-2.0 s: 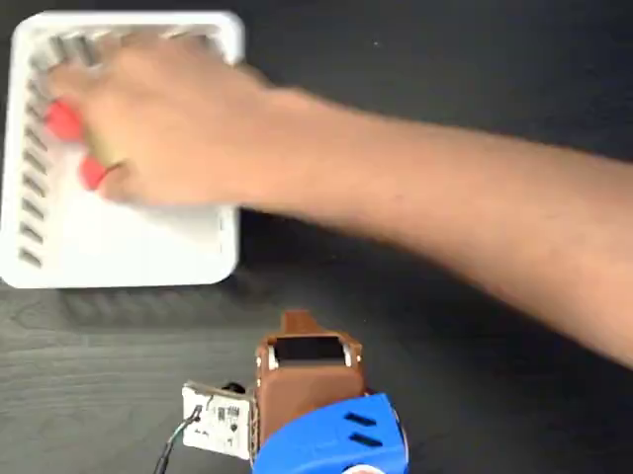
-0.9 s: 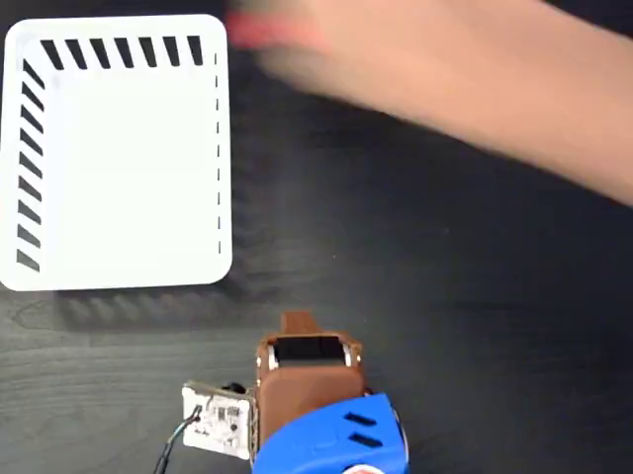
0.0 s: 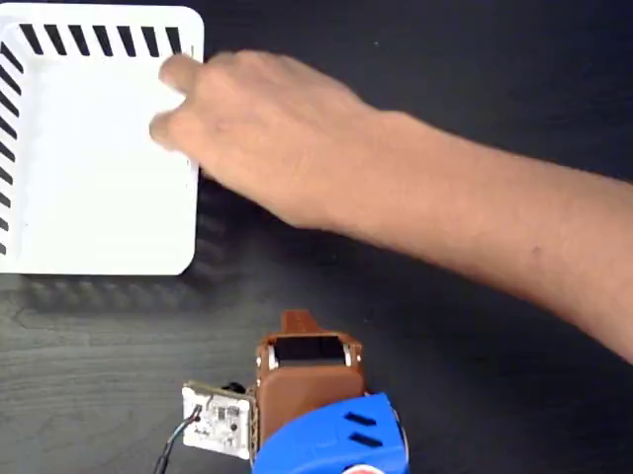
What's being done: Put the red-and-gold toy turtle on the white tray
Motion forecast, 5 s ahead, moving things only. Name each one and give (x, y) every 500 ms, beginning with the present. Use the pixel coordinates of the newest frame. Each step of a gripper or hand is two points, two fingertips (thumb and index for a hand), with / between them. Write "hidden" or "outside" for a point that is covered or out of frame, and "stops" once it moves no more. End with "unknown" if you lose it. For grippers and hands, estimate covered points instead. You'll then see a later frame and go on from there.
red-and-gold toy turtle: hidden (461, 200) (446, 196) (446, 194) (446, 194) (446, 194) (446, 194) (446, 194) (446, 194) (446, 194) (433, 199)
human hand: (154, 131)/(163, 71) (374, 89)/(401, 40) (508, 240)/(408, 112) outside outside outside outside outside outside outside outside

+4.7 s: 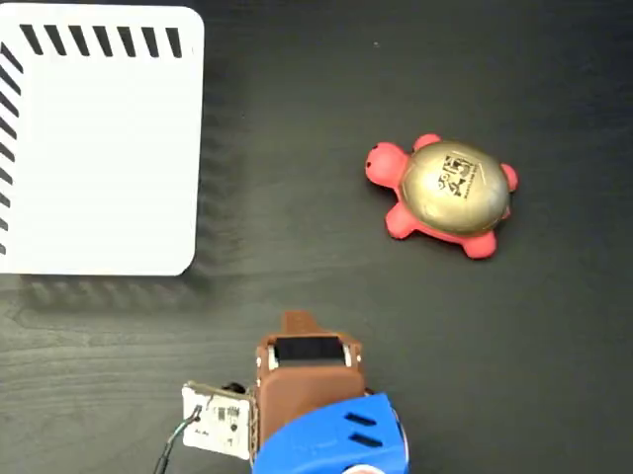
red-and-gold toy turtle: (446, 194) (427, 201) (407, 209) (395, 214) stops
robot gripper: (295, 312)/(299, 318) (295, 312)/(299, 318) (295, 312)/(299, 318) (295, 312)/(299, 318) (295, 312)/(299, 318) (295, 312)/(299, 318) (295, 312)/(299, 318) (291, 313)/(295, 319) (291, 298)/(295, 304) (325, 245)/(331, 251) (371, 199)/(381, 213)

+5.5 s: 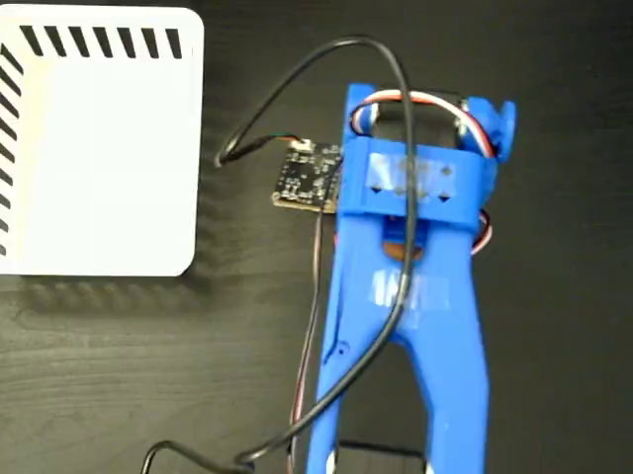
red-and-gold toy turtle: (395, 214) (395, 214) (395, 214) (395, 214) (392, 204) (366, 170) (219, 138) (137, 123) (114, 122) (102, 132) (98, 151)
robot gripper: (392, 185)/(412, 218) (387, 180)/(424, 229) (388, 181)/(422, 230) (390, 183)/(419, 229) (389, 175)/(415, 220) (359, 142)/(390, 187) (205, 113)/(246, 150) (119, 100)/(165, 131) (96, 100)/(142, 130) (82, 106)/(132, 138) (74, 116)/(131, 151)

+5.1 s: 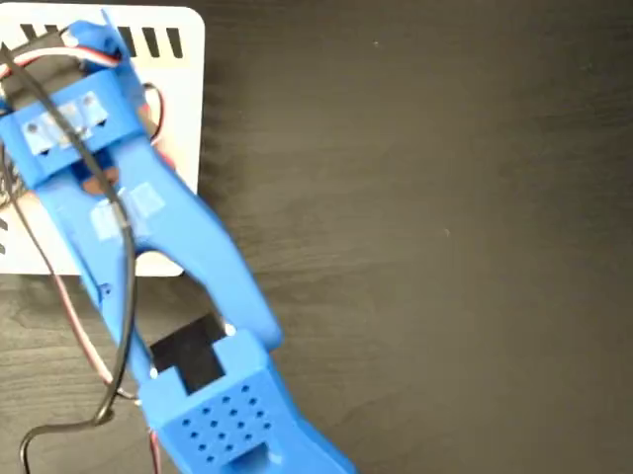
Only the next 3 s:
robot gripper: (73, 118)/(131, 153) (49, 98)/(108, 133) (124, 152)/(166, 177) (206, 211)/(229, 226) (288, 270)/(293, 276) (288, 312)/(292, 318) (286, 314)/(290, 320)

